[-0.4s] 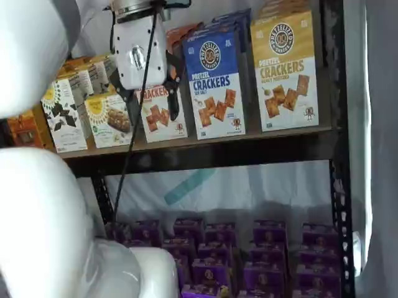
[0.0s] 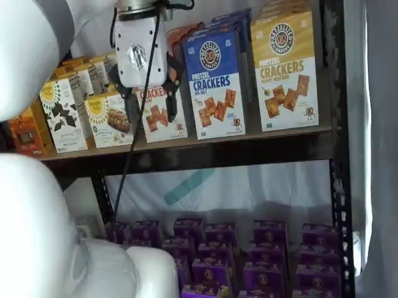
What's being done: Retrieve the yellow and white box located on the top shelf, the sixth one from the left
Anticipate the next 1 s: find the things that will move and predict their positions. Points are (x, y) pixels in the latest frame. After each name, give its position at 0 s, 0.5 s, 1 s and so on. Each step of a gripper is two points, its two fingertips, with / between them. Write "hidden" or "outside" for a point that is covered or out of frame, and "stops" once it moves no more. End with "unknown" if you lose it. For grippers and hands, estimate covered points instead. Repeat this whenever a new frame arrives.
gripper: (134, 118)/(170, 118) (159, 120)/(194, 114) (196, 112)/(232, 104)

